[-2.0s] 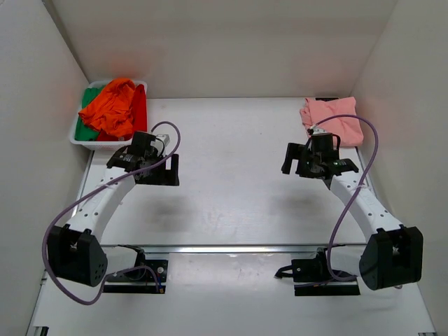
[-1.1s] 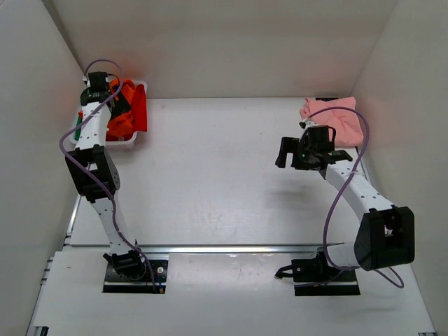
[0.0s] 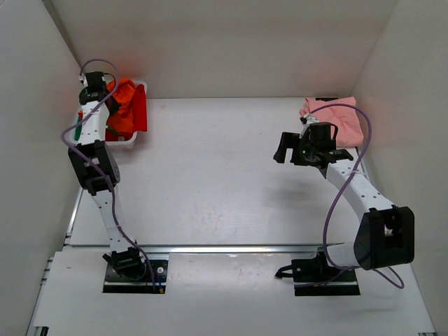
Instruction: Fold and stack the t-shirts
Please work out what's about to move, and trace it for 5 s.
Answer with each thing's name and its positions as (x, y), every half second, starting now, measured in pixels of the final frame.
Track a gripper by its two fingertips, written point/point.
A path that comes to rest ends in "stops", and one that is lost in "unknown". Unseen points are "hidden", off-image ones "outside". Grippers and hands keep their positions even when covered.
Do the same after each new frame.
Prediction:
orange t-shirt: (113, 106) (174, 90) (228, 188) (225, 187) (225, 187) (225, 187) (225, 184) (225, 166) (215, 175) (222, 201) (224, 207)
robot's left gripper: (115, 112)/(115, 112) (166, 43)/(166, 43) (184, 175)/(192, 166) (178, 196)/(188, 190) (175, 204)/(186, 198) (185, 197)/(185, 197) (183, 190)/(183, 190) (152, 120)/(152, 120) (117, 107)/(117, 107) (168, 162)/(178, 156) (182, 218)/(195, 216)
robot's right gripper: (274, 157)/(297, 159) (287, 154)/(310, 158) (274, 160)/(297, 161) (252, 179)/(275, 177) (256, 188)/(278, 186) (253, 204)/(265, 202) (258, 217)/(259, 217) (299, 147)/(300, 146) (332, 134)/(334, 133) (286, 166)/(288, 165) (293, 166)/(294, 166)

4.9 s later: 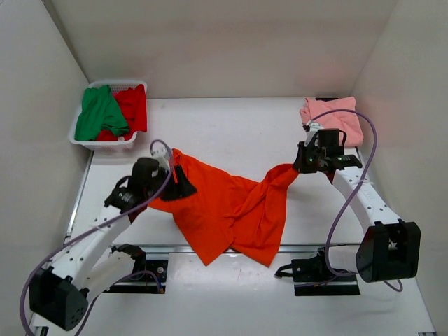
orange t-shirt: (224, 207) (224, 207) (224, 207) (224, 207) (224, 207) (224, 207) (224, 207) (226, 205) (225, 207) (225, 207) (226, 197)
robot's left gripper: (183, 192)/(196, 190) (192, 249)/(205, 250) (196, 261)/(210, 263) (198, 261)/(212, 262) (200, 261)/(213, 261) (201, 261)/(212, 261) (204, 250)/(214, 250) (209, 187)/(209, 187) (198, 246)/(199, 246) (202, 256)/(213, 256) (211, 258)/(211, 258)
robot's right gripper: (293, 166)/(295, 166) (290, 170)/(292, 170) (291, 170)/(293, 169) (293, 170)/(294, 170) (293, 170)/(295, 170) (292, 168)/(293, 168) (294, 166)/(296, 166) (297, 154)/(299, 154) (296, 165)/(298, 165) stops

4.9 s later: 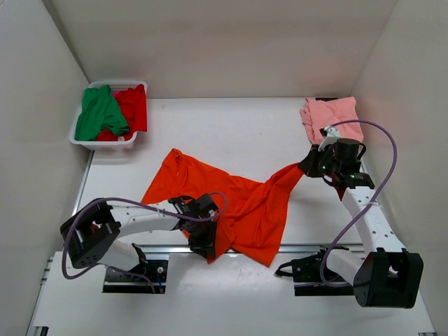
orange t-shirt: (225, 207) (227, 174) (215, 138) (217, 151) (227, 174) (227, 163) (227, 153) (227, 144) (227, 144) (227, 144) (230, 137)
robot's left gripper: (208, 257)/(215, 257) (212, 213)/(212, 213) (155, 82)/(155, 82) (117, 64)/(117, 64) (142, 63)/(142, 63) (190, 95)/(190, 95) (178, 96)/(188, 90) (182, 141)/(195, 137) (181, 208)/(195, 204) (192, 209)/(193, 209) (179, 164)/(179, 164)
robot's right gripper: (299, 165)/(300, 165) (298, 161)/(300, 161) (317, 98)/(319, 97) (354, 96)/(356, 95) (337, 96)/(339, 95) (291, 120)/(293, 120) (283, 112)/(304, 112) (297, 131)/(313, 133) (297, 168)/(311, 172) (296, 172)/(308, 176) (304, 158)/(305, 158)

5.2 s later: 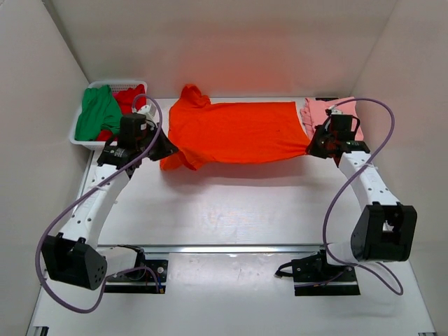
orange t-shirt: (231, 132) (226, 133) (234, 122) (226, 151) (228, 129) (213, 136) (221, 167) (213, 87) (231, 122) (228, 167) (227, 176)
robot's left gripper: (177, 148)/(177, 148) (159, 127)/(159, 127) (155, 113)/(155, 113) (167, 195)/(167, 195) (151, 101)/(151, 101) (105, 69)/(105, 69) (153, 71)/(153, 71) (121, 37)/(121, 37) (162, 140)/(162, 140) (178, 211)/(178, 211) (175, 194)/(175, 194)
robot's right gripper: (308, 150)/(309, 150) (305, 132)/(306, 133) (313, 130)/(314, 130) (312, 166)/(314, 166) (316, 120)/(318, 120) (343, 94)/(345, 94) (309, 93)/(311, 93) (309, 58)/(311, 58) (302, 135)/(303, 135) (298, 203)/(299, 204) (301, 205)/(302, 206)

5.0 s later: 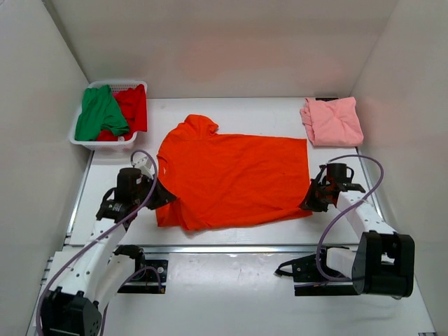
orange t-shirt: (227, 177) (225, 169) (225, 166) (226, 165) (227, 165) (227, 165) (227, 165) (227, 165) (227, 165) (227, 165) (235, 169)
robot's left gripper: (175, 196)/(175, 196) (170, 170)/(170, 170) (171, 160)/(171, 160) (169, 156)/(174, 154) (158, 157)/(168, 153) (163, 205)/(173, 200) (163, 203)/(173, 197) (165, 196)/(165, 196) (159, 193)/(159, 193) (156, 182)/(156, 182) (153, 199)/(164, 198)
robot's right gripper: (300, 207)/(302, 207) (303, 192)/(304, 193) (305, 190)/(306, 190) (301, 179)/(310, 183) (306, 169)/(321, 175) (304, 180)/(319, 186) (302, 182)/(317, 188) (298, 185)/(305, 187) (300, 198)/(303, 198) (305, 201)/(307, 201) (318, 205)/(319, 205)

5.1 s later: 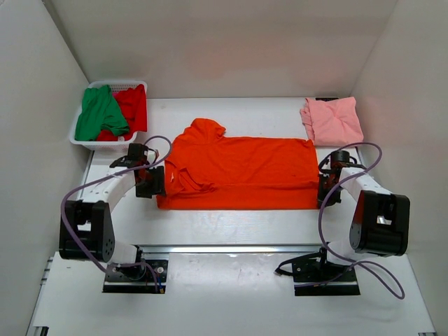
orange t-shirt: (237, 170) (238, 170) (236, 172) (226, 179) (221, 184) (220, 185) (220, 185) (220, 184) (221, 184) (221, 186) (221, 190)
robot's left gripper: (151, 196)/(164, 195) (163, 185)/(175, 183) (175, 194)/(185, 192) (158, 214)/(169, 211) (155, 154)/(168, 150) (169, 140)/(180, 136) (174, 132)/(185, 128) (183, 133)/(183, 133) (180, 138)/(180, 138) (171, 148)/(171, 148) (161, 169)/(161, 169)
robot's right gripper: (320, 206)/(321, 206) (319, 202)/(321, 202) (293, 199)/(296, 200) (278, 211)/(280, 211) (276, 202)/(288, 203) (278, 174)/(291, 175) (291, 166)/(306, 169) (292, 151)/(299, 153) (293, 147)/(294, 147) (298, 150)/(300, 150) (302, 163)/(303, 163)

